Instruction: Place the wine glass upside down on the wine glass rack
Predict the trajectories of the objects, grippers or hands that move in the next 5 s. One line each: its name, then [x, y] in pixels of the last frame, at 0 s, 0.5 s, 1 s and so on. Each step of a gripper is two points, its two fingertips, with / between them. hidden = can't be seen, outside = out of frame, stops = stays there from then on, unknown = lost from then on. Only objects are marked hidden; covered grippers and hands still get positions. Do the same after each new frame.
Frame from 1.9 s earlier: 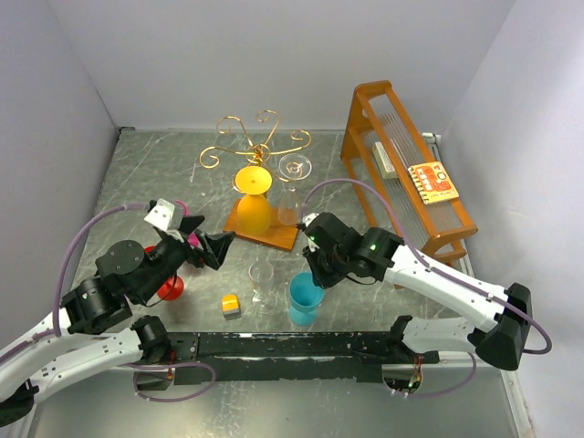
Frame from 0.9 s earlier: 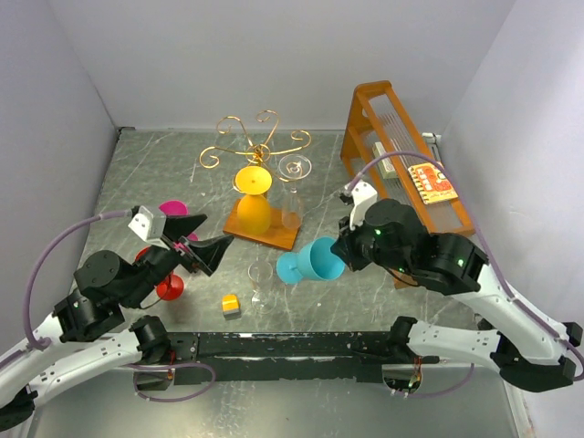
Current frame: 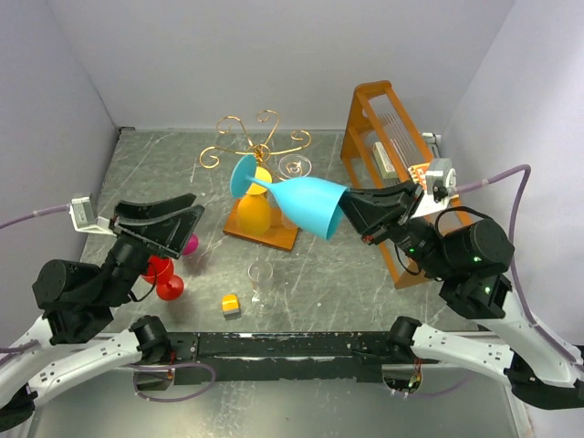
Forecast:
blue wine glass: [297, 200] [262, 177] [240, 180] [232, 192] [226, 199] [220, 206] [190, 198] [188, 203] [192, 211] [196, 217] [196, 207]
robot's left gripper: [194, 194]/[202, 204] [209, 184]/[215, 187] [202, 180]/[201, 182] [197, 175]/[195, 176] [192, 174]/[190, 175] [191, 175]/[191, 175] [163, 164]/[163, 164] [184, 179]/[184, 179] [197, 191]/[197, 191] [201, 197]/[201, 197] [187, 197]/[207, 210]
robot's right gripper: [330, 189]/[331, 188] [293, 168]/[294, 167] [274, 171]/[275, 170] [263, 185]/[264, 184] [251, 201]/[251, 200] [247, 204]/[247, 202] [253, 211]/[264, 198] [231, 199]/[242, 187] [210, 190]/[217, 191] [204, 187]/[205, 189] [205, 184]/[205, 184]

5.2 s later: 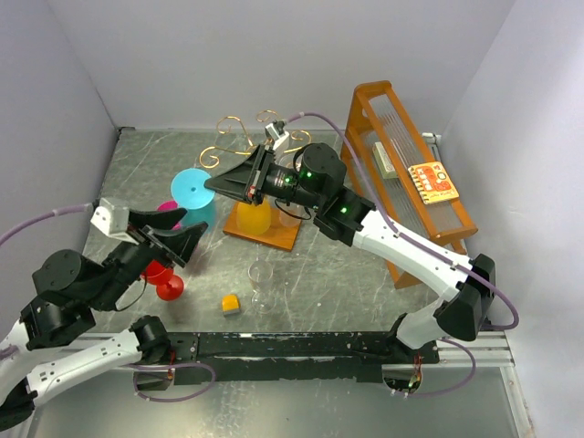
blue wine glass: [195, 203] [197, 204] [199, 207] [199, 207] [188, 200] [182, 194] [201, 187] [214, 184] [220, 181] [220, 177] [215, 169]
robot's left gripper: [187, 209]/[206, 221] [169, 214]/[177, 213] [178, 205]/[186, 199] [188, 194]/[191, 192] [187, 186]/[187, 186] [192, 181]/[192, 181] [205, 167]/[205, 167] [221, 168]/[221, 168] [217, 160]/[217, 160] [216, 157]/[216, 157] [205, 143]/[205, 143]
robot's right gripper: [206, 183]/[206, 184] [207, 186]/[207, 186] [207, 187]/[208, 188] [208, 190]/[209, 191] [218, 183]/[224, 188] [255, 178]/[264, 179] [280, 209]/[286, 198] [282, 216]/[288, 204] stops

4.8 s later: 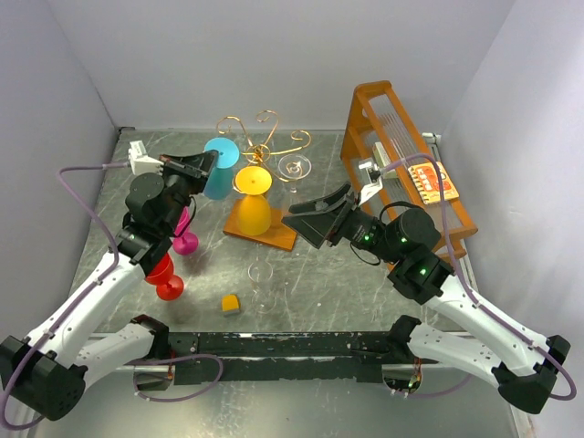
blue wine glass: [219, 172] [210, 164] [204, 168] [203, 174] [208, 182] [213, 185] stops
robot's left gripper: [213, 151]/[213, 151] [204, 142]/[204, 142] [196, 146]/[196, 146] [197, 154]/[197, 154] [200, 162]/[200, 161] [186, 180]/[202, 165] [146, 192]/[174, 184] [135, 217]/[166, 211] [136, 217]/[166, 212] [145, 215]/[175, 211] [146, 218]/[171, 213]
robot's right gripper: [284, 216]/[290, 206] [285, 216]/[291, 207] [283, 216]/[290, 207] [282, 215]/[290, 206] [282, 211]/[292, 201] [278, 208]/[290, 199] [260, 217]/[275, 205] [245, 269]/[261, 256] [246, 278]/[257, 268] [249, 282]/[257, 275] [251, 281]/[253, 279]

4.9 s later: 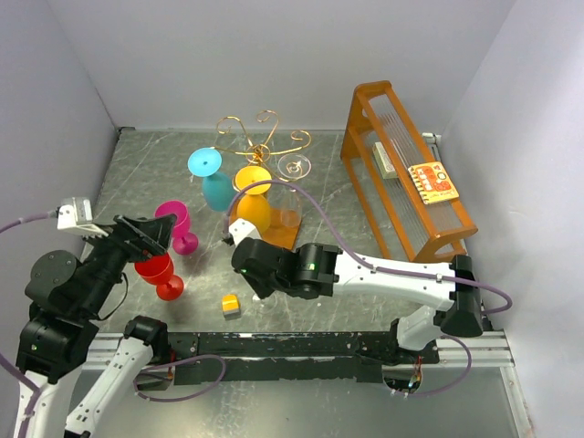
clear wine glass: [261, 285] [249, 272] [229, 249] [201, 231] [187, 228] [184, 229] [168, 225] [156, 219] [155, 215] [156, 210] [161, 210]
robot's left gripper: [146, 218]/[172, 214] [165, 234]/[183, 221] [177, 244]/[186, 225] [175, 245]/[177, 223] [169, 229]/[168, 217] [169, 209]/[169, 209] [155, 198]/[155, 198] [147, 194]/[147, 194] [170, 195]/[170, 195] [163, 190]/[163, 190] [170, 191]/[170, 191]
robot's right gripper: [251, 282]/[253, 279] [248, 272]/[251, 270] [233, 251]/[235, 248] [211, 239]/[213, 236] [201, 242]/[203, 238] [201, 253]/[203, 249] [204, 270]/[216, 247] [196, 258]/[212, 232] [180, 192]/[198, 184] [183, 190]/[197, 187] [163, 188]/[176, 186]

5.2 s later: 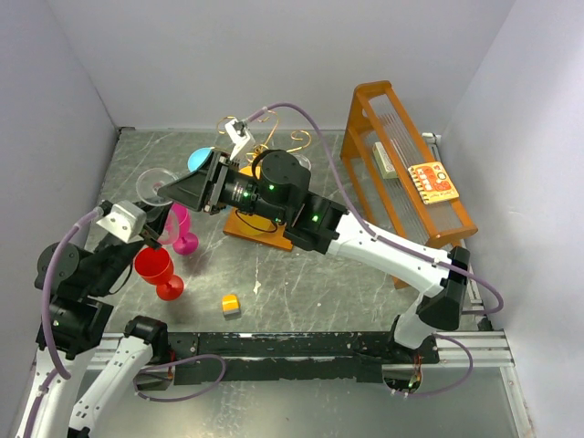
clear wine glass: [162, 211] [152, 216] [152, 208] [152, 205] [153, 208] [155, 208] [132, 183] [169, 134] [196, 129] [216, 135] [236, 141]
robot's left gripper: [172, 193]/[172, 193] [160, 194]/[169, 199] [127, 208]/[153, 218] [142, 209]/[149, 203] [139, 203]/[142, 197] [146, 194]/[146, 194] [134, 163]/[134, 163] [180, 111]/[180, 111] [205, 107]/[205, 107] [221, 115]/[221, 115] [233, 119]/[233, 119]
robot's right gripper: [159, 191]/[166, 191] [157, 203]/[158, 204] [152, 200]/[153, 200] [150, 198]/[151, 199] [154, 206]/[155, 206] [159, 206]/[162, 208] [196, 190]/[200, 190] [225, 188]/[229, 180] [238, 195]/[242, 185] [246, 197]/[251, 186] [257, 192]/[267, 184]

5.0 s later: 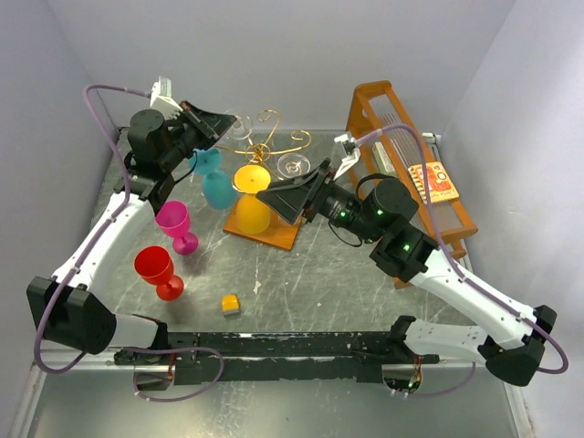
clear wine glass: [237, 141] [239, 140] [233, 136] [227, 133] [223, 136] [224, 139] [226, 141] stops
robot's left gripper: [233, 119]/[233, 119] [237, 117]/[237, 117] [227, 109]/[227, 109] [221, 108]/[221, 108] [218, 113]/[218, 113] [215, 118]/[216, 117] [212, 123]/[218, 118] [202, 127]/[216, 120] [150, 183]/[175, 172] [144, 229]/[162, 218] [159, 232]/[161, 230]
robot's right gripper: [258, 192]/[268, 184] [270, 182]/[282, 177] [271, 181]/[283, 176] [271, 181]/[283, 177] [269, 182]/[281, 178] [268, 181]/[281, 177] [269, 180]/[281, 176] [270, 181]/[282, 177] [268, 185]/[280, 180] stops

